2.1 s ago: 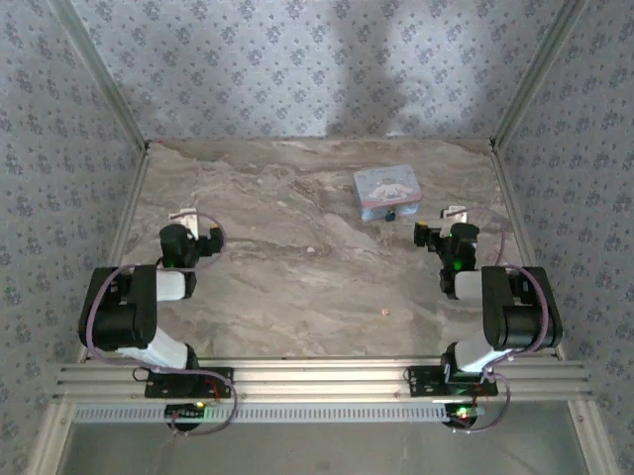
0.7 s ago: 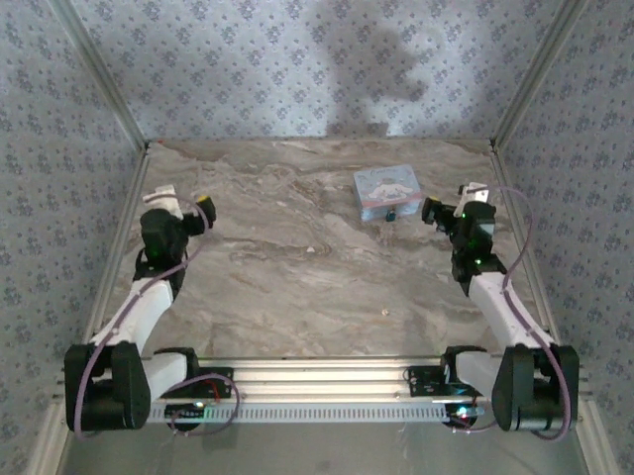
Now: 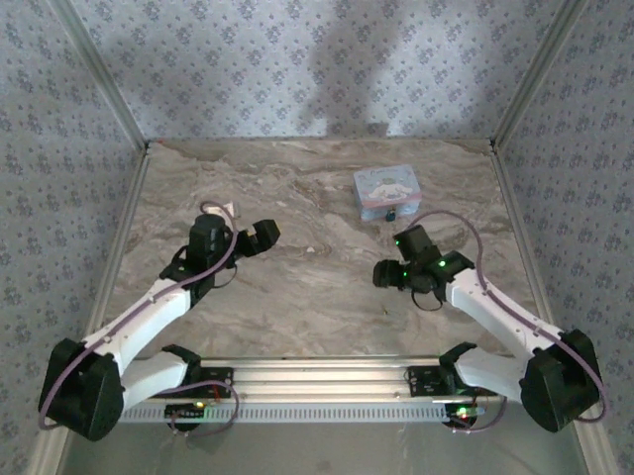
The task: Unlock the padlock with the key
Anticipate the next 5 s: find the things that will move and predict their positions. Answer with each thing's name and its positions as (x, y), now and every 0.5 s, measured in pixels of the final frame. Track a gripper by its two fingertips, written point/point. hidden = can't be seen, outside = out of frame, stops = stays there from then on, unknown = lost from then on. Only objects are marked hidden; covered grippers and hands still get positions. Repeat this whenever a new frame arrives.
robot's left gripper: (250, 235)/(275, 225) (259, 236)/(284, 228) (259, 232)/(284, 223) (259, 232)/(284, 223) (259, 232)/(284, 223) (266, 227)/(289, 218) (300, 226)/(314, 209) (319, 241)/(325, 217) (322, 234)/(324, 221) (322, 230)/(323, 230) (321, 222)/(321, 222)
robot's right gripper: (380, 277)/(405, 280) (381, 307)/(397, 308) (382, 312)/(392, 313) (382, 312)/(389, 312) (386, 312)/(386, 312) (376, 296)/(376, 296) (359, 252)/(359, 252) (339, 233)/(339, 233) (331, 233)/(332, 234) (331, 233)/(332, 233) (343, 225)/(353, 226)

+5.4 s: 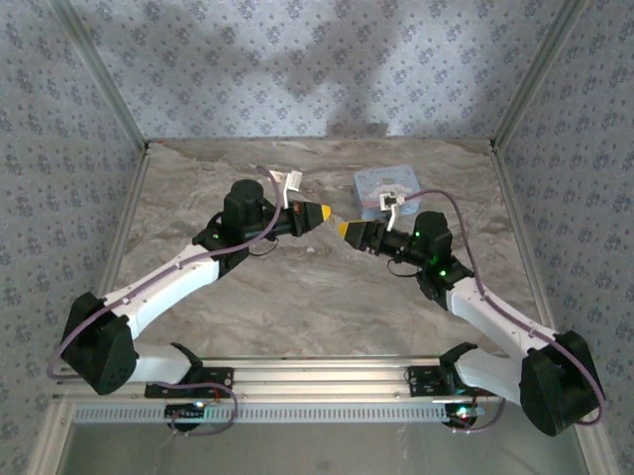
light blue tin box: (387, 192) (387, 192) (387, 192) (387, 192) (387, 192) (387, 192) (385, 194) (381, 197) (377, 201) (353, 216) (337, 217)
small teal padlock: (390, 215) (390, 215) (390, 215) (390, 215) (390, 215) (390, 215) (388, 217) (384, 221) (379, 225) (350, 239) (327, 240)
robot's left gripper: (329, 210)/(329, 210) (330, 215)/(331, 215) (331, 215)/(331, 215) (330, 214)/(330, 214) (312, 207)/(322, 207) (320, 194)/(344, 188) (347, 200)/(372, 192) (346, 210)/(370, 202) (335, 220)/(356, 213) (301, 238)/(322, 229) (283, 225)/(304, 215)
robot's right gripper: (339, 226)/(347, 225) (331, 229)/(336, 228) (330, 227)/(333, 227) (332, 226)/(332, 226) (344, 232)/(344, 232) (381, 243)/(381, 243) (392, 248)/(392, 248) stops

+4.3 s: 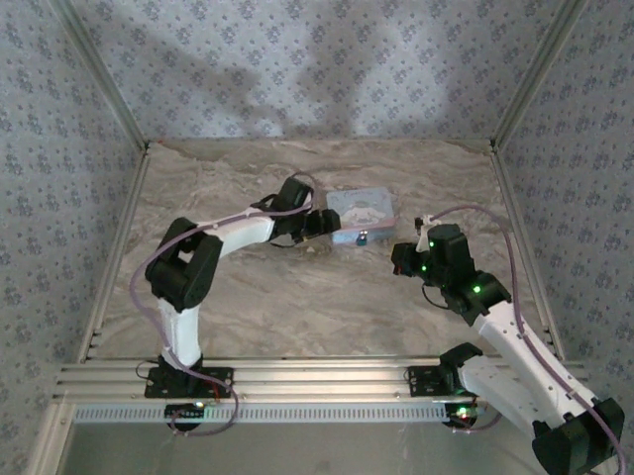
light blue tin box: (361, 216) (341, 217) stops
small teal padlock: (362, 238) (333, 240) (327, 240) (327, 239) (327, 239) (327, 239) hidden hidden hidden hidden hidden
robot's left gripper: (315, 234)/(336, 227) (286, 229)/(306, 220) (274, 228)/(299, 220) (290, 249)/(316, 251) (307, 250)/(330, 255) (311, 242)/(330, 247) (318, 239)/(334, 242) (326, 241)/(338, 244) (328, 241)/(338, 243) stops
robot's right gripper: (394, 249)/(395, 249) (391, 250)/(392, 250) (379, 248)/(379, 248) (355, 227)/(355, 227) (346, 211)/(346, 211) stops

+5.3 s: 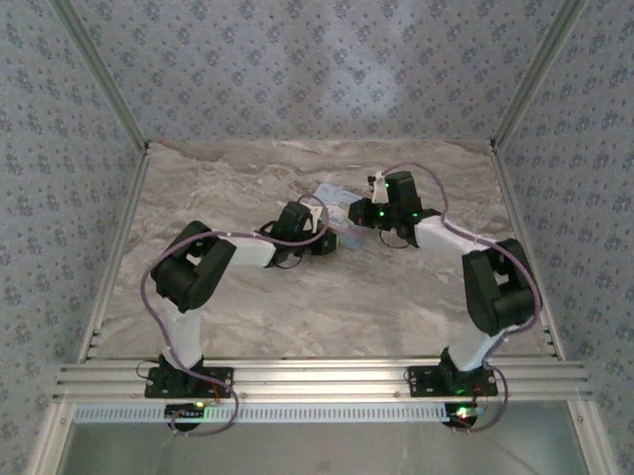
small metal key: hidden hidden hidden (350, 266) (348, 263) (345, 259) (345, 257) (346, 257) (345, 255) (343, 251) (342, 248)
light blue tin box: (339, 217) (340, 220) (342, 224) (344, 229) (344, 229) (344, 230) (344, 231) (344, 231) (343, 231) stops
robot's left gripper: (331, 241)/(336, 242) (332, 246)/(336, 246) (333, 250)/(337, 249) (333, 254)/(337, 253) (334, 255)/(338, 253) (335, 253)/(339, 251) (335, 254)/(339, 252) (335, 253)/(339, 251) (336, 253)/(340, 250) (334, 249)/(338, 247) (334, 247)/(338, 245)
robot's right gripper: (348, 212)/(348, 212) (367, 229)/(368, 229) (361, 270)/(361, 270) (351, 271)/(352, 271) (350, 269)/(350, 268) (347, 264)/(347, 264) (346, 262)/(346, 262) (347, 261)/(347, 261) (347, 259)/(347, 259) (345, 255)/(345, 255) (344, 252)/(344, 252)

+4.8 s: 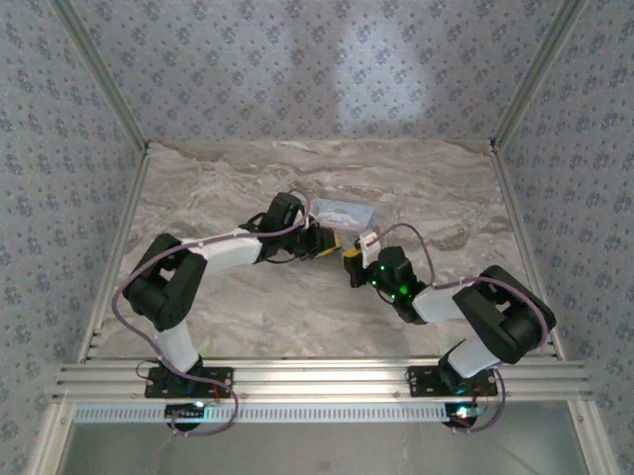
small metal key: (343, 249) (341, 245) (341, 249) (341, 252) (341, 255) (335, 265) (326, 270) stops
light blue tin box: (341, 229) (337, 227) (336, 227) (335, 227) (334, 228) (327, 233) stops
small teal padlock: (340, 246) (338, 242) (338, 246) (338, 250) (338, 253) (329, 261) (321, 267) stops
robot's left gripper: (334, 248)/(338, 246) (333, 246)/(336, 243) (332, 243)/(336, 241) (333, 244)/(337, 242) (332, 256)/(340, 251) (314, 261)/(327, 253) (310, 273)/(319, 263) (311, 269)/(319, 259) (314, 269)/(319, 262) (316, 267)/(320, 262) (317, 265)/(319, 263)
robot's right gripper: (344, 254)/(344, 253) (341, 249)/(342, 249) (339, 245)/(340, 245) (340, 248)/(341, 247) (340, 260)/(340, 259) (335, 269)/(335, 269) (325, 273)/(325, 273) stops

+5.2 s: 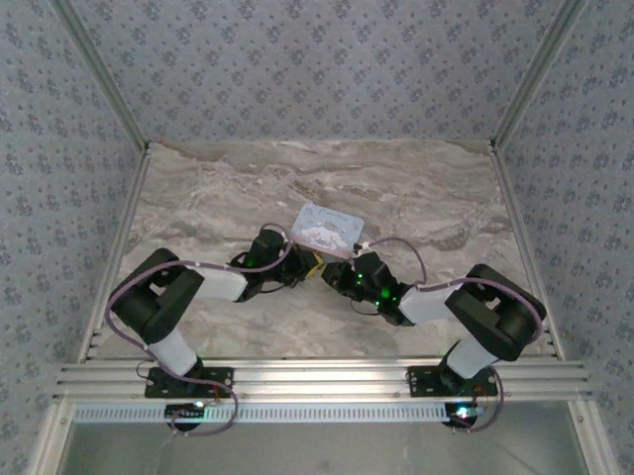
robot's left gripper: (318, 265)/(320, 263) (318, 266)/(319, 264) (318, 265)/(319, 264) (318, 265)/(319, 264) (318, 265)/(319, 264) (318, 265)/(319, 264) (319, 263)/(320, 261) (319, 261)/(319, 260) (312, 269)/(321, 256) (283, 252)/(297, 235) (290, 219)/(310, 208)
robot's right gripper: (322, 270)/(325, 272) (336, 259)/(350, 261) (340, 265)/(363, 244) (328, 288)/(339, 262) (323, 280)/(329, 267) (324, 273)/(325, 270) (326, 269)/(326, 269) (325, 268)/(326, 268) (327, 267)/(327, 267) (330, 272)/(330, 272) (330, 272)/(330, 272)

